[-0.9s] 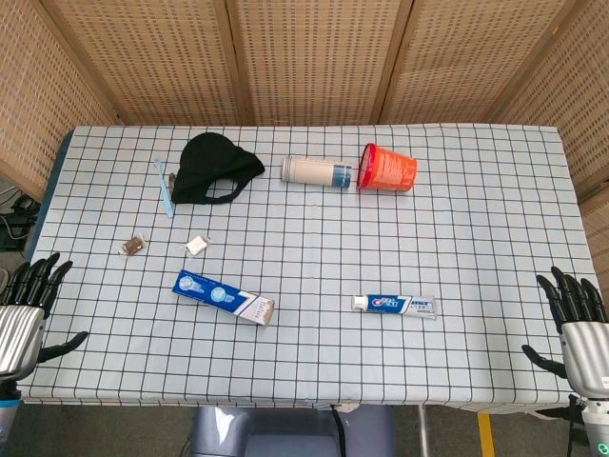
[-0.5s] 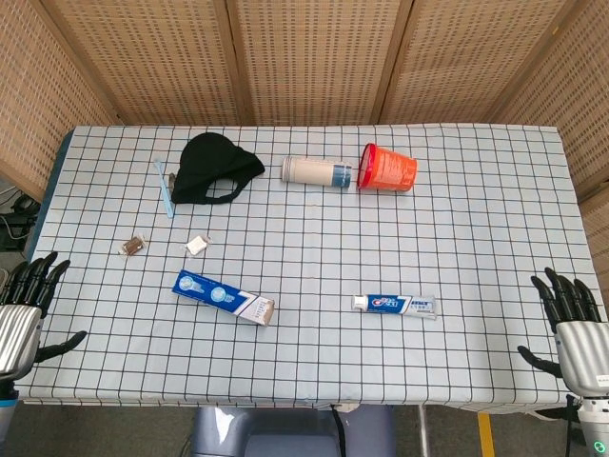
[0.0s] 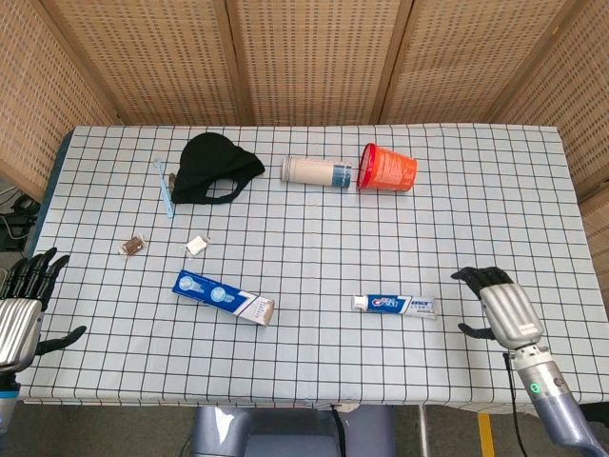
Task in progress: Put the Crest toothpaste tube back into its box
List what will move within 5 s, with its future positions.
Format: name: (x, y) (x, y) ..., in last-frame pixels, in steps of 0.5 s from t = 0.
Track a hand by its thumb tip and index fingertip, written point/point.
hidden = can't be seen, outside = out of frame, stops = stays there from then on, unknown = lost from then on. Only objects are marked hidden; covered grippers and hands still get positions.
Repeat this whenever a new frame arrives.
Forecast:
Crest toothpaste tube: (394, 305) (394, 305) (394, 305) (394, 305) (392, 300) (401, 294) (405, 291) (407, 290) (410, 288) (416, 264) (394, 255)
blue and white toothpaste box: (224, 297) (224, 297) (224, 297) (224, 297) (224, 297) (224, 297) (224, 297) (221, 301) (228, 298) (242, 273) (269, 268)
left robot hand: (86, 328)/(69, 256) (86, 324)/(69, 253) (88, 324)/(72, 253) (88, 323)/(72, 252) (93, 324)/(80, 253) (138, 310)/(156, 247) (185, 312)/(214, 268) (211, 315)/(239, 283) (223, 311)/(241, 283) (248, 288)/(250, 256) (276, 283)/(278, 249)
right robot hand: (459, 325)/(452, 276) (423, 319)/(416, 282) (404, 319)/(397, 289) (401, 316)/(396, 293) (398, 312)/(396, 292) (409, 307)/(406, 287) (415, 304)/(412, 285) (417, 303)/(414, 283) (420, 300)/(417, 280) (432, 276)/(425, 257) (417, 267)/(404, 245)

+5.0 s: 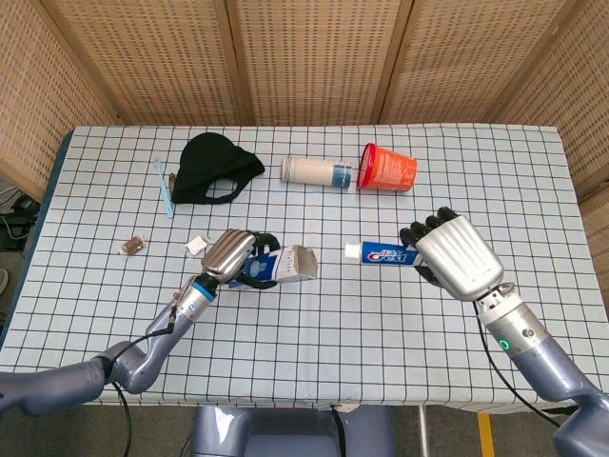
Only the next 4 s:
Crest toothpaste tube: (394, 255) (377, 260) (361, 268) (352, 272) hidden hidden hidden hidden hidden
blue and white toothpaste box: (269, 268) (286, 264) (297, 271) (306, 277) (312, 274) (295, 269) (252, 277) (238, 287) (239, 290)
left robot hand: (276, 283)/(278, 249) (292, 280)/(295, 246) (303, 288)/(307, 253) (316, 293)/(312, 259) (323, 290)/(311, 256) (300, 285)/(298, 250) (256, 291)/(259, 261) (244, 301)/(256, 253) (223, 297)/(235, 232)
right robot hand: (417, 267)/(404, 245) (399, 269)/(384, 248) (384, 274)/(368, 251) (361, 280)/(336, 247) (375, 258)/(336, 206) (454, 229)/(427, 165) (491, 268)/(483, 202) (489, 295)/(482, 233) (496, 304)/(492, 241)

